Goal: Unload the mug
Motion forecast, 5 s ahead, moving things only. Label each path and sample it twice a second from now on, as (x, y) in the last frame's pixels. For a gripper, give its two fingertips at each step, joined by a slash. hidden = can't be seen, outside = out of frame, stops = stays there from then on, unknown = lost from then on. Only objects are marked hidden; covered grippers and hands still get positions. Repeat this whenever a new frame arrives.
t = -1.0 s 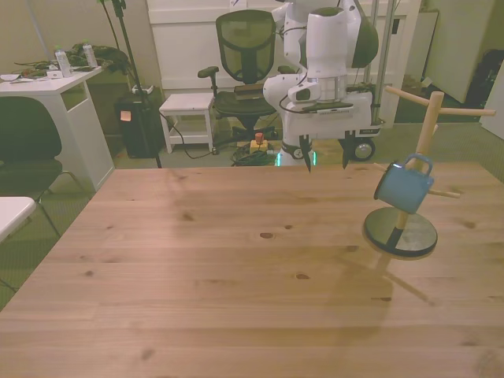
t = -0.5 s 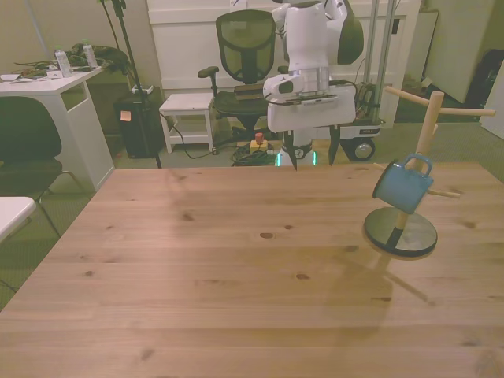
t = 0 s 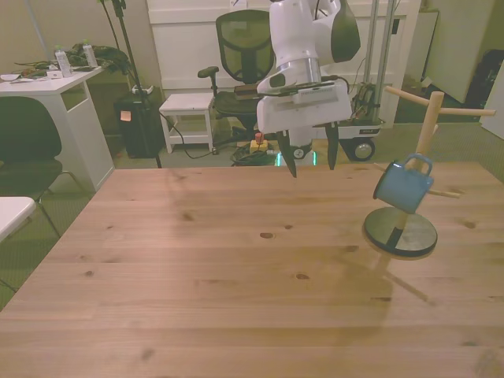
gripper: (297, 174)/(331, 166) (323, 186)/(353, 173) (345, 202)/(372, 186) (362, 210)/(382, 193) (386, 222)/(402, 202) (394, 219)/(404, 201) (398, 211)/(401, 203) (400, 205)/(400, 205) (405, 202)/(405, 202) (408, 191)/(408, 191) (402, 190)/(402, 190)

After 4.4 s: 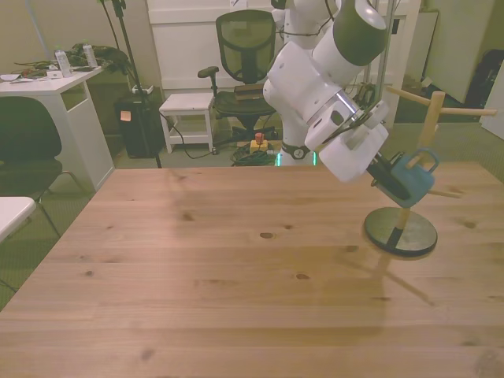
blue mug: (407, 179) (402, 179) (398, 180) (387, 181) (320, 175) (272, 182) (259, 211) (243, 224) stops
gripper: (408, 193)/(408, 193) (406, 189)/(406, 189) (394, 192)/(394, 192) (377, 196)/(377, 196) (295, 191)/(295, 191) (247, 195)/(247, 195) (242, 223)/(242, 223) (232, 233)/(232, 233) (228, 232)/(232, 231) (229, 207)/(246, 203) (289, 171)/(321, 161)

